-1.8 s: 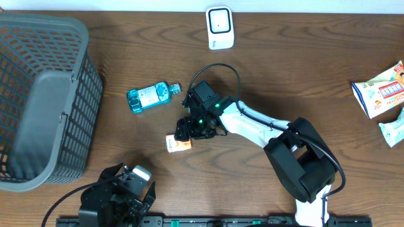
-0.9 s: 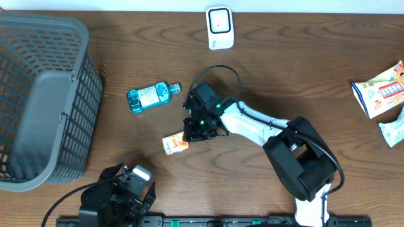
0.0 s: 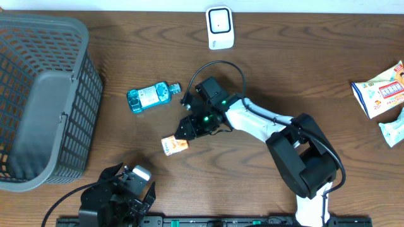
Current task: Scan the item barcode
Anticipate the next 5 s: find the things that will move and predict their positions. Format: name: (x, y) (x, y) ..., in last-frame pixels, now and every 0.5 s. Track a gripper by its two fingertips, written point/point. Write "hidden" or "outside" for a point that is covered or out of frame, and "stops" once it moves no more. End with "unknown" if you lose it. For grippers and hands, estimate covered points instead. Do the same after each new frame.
small orange tissue packet: (174, 144) (170, 146) (167, 148) (191, 146) (215, 146) (227, 149) (223, 151) (206, 152) (186, 150) (182, 149) (181, 148)
robot's right gripper: (175, 138)/(185, 135) (172, 143)/(181, 139) (173, 142)/(173, 142) (209, 125)/(209, 125) (228, 144)/(228, 144) (241, 152)/(241, 152) (242, 151)/(242, 151) (242, 144)/(242, 144) (211, 128)/(225, 133) (181, 142)/(194, 143) (183, 152)/(191, 153)

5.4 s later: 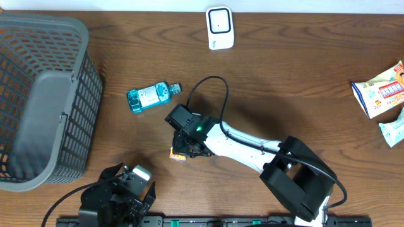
small orange tissue packet: (180, 147) (183, 140) (187, 133) (211, 142) (210, 130) (246, 129) (238, 83) hidden (230, 9) (237, 9) (248, 8)
robot's right gripper: (183, 150)/(183, 150) (176, 147)/(176, 147) (192, 134)/(192, 134) (219, 153)/(219, 153) (215, 130)/(215, 130) (250, 125)/(250, 125) (242, 93)/(242, 93) (241, 48)/(241, 48) (235, 26)/(235, 26) (232, 20)/(232, 20) (221, 26)/(221, 26)

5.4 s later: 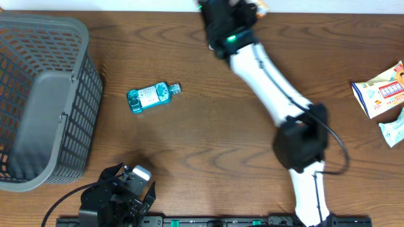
small orange tissue packet: (257, 8) hidden (365, 87) hidden hidden (357, 99) stops
teal mouthwash bottle: (152, 96) (152, 96) (152, 96) (152, 96) (152, 96) (152, 96) (152, 96) (152, 96) (144, 112) (141, 118) (141, 118)
robot's right gripper: (259, 7)/(259, 7) (340, 40)/(340, 40) (370, 83)/(370, 83) (339, 79)/(365, 90) (268, 60)/(293, 74) (190, 71)/(217, 82) (173, 76)/(192, 91) (169, 82)/(181, 94) (176, 86)/(179, 88) (193, 91)/(196, 93) (172, 100)/(182, 107)

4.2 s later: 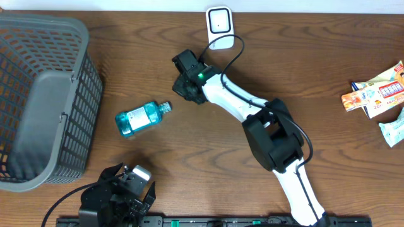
teal mouthwash bottle: (141, 118) (141, 118) (141, 118) (141, 118) (140, 118) (139, 134) (139, 137) stops
robot's right gripper: (184, 91)/(184, 91) (186, 93)/(194, 99) (162, 102)/(173, 111) (162, 102)/(173, 111) (158, 104)/(168, 111) (163, 105)/(167, 108) (159, 110)/(182, 126) (145, 105)/(167, 120) (151, 107)/(169, 121) (149, 112)/(165, 126) (151, 119)/(159, 126)

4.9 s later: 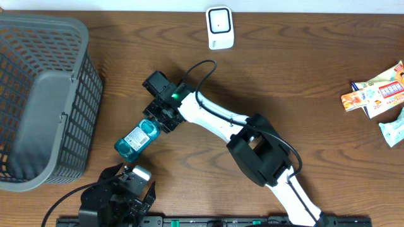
teal mouthwash bottle: (139, 137) (149, 135) (172, 129) (214, 117) (224, 115) (224, 115) (224, 115) (225, 116) (226, 116) (237, 106) (236, 90)
robot's right gripper: (150, 117)/(160, 127) (154, 119)/(160, 123) (189, 111)/(194, 116) (229, 100)/(234, 104) (229, 82)/(252, 100) (215, 99)/(239, 113) (218, 104)/(241, 117) (224, 105)/(240, 115) (226, 105)/(240, 114) (234, 92)/(250, 100) (231, 81)/(249, 88)

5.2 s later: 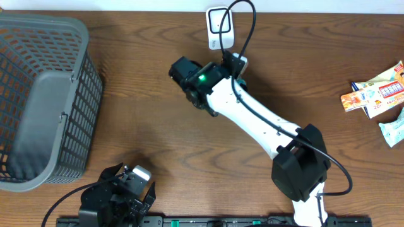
teal mouthwash bottle: (231, 84) (226, 86) (224, 88) (223, 88) (223, 89) (222, 91) (221, 93) hidden hidden hidden (223, 91)
robot's right gripper: (227, 80)/(244, 90) (223, 79)/(237, 92) (221, 81)/(235, 94) (222, 80)/(236, 93) (223, 78)/(237, 90) (218, 77)/(239, 95) (216, 82)/(239, 100) (217, 74)/(247, 91) (209, 86)/(245, 83) (212, 75)/(245, 63) (206, 87)/(233, 73)

